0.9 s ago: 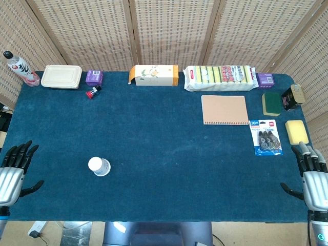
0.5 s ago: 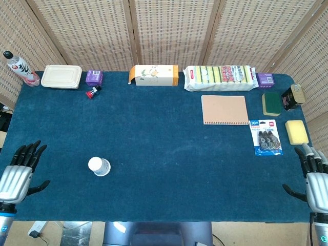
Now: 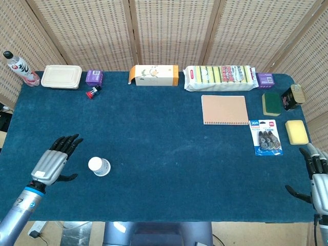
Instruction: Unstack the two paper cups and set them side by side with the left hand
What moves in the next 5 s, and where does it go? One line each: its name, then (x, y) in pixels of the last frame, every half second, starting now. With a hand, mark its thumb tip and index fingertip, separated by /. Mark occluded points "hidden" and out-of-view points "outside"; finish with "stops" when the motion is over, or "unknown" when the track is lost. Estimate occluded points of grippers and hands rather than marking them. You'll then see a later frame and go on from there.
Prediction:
white paper cup: (99, 166) (99, 166) (99, 166) (99, 166) (99, 166) (96, 163) (83, 156) (74, 155) (79, 161) (91, 162) (92, 163)
white paper cup: (100, 166) (100, 166) (100, 166) (100, 166) (100, 166) (100, 166) (100, 166) (100, 166) (101, 166) (107, 167) (110, 167)
left hand: (77, 175)/(83, 139) (85, 174)/(93, 143) (91, 174)/(99, 149) (94, 173)/(101, 152) (94, 172)/(100, 155) (92, 170)/(97, 153) (77, 163)/(82, 146) (68, 162)/(71, 144) (75, 167)/(78, 151) (88, 169)/(93, 153) (90, 169)/(95, 154)

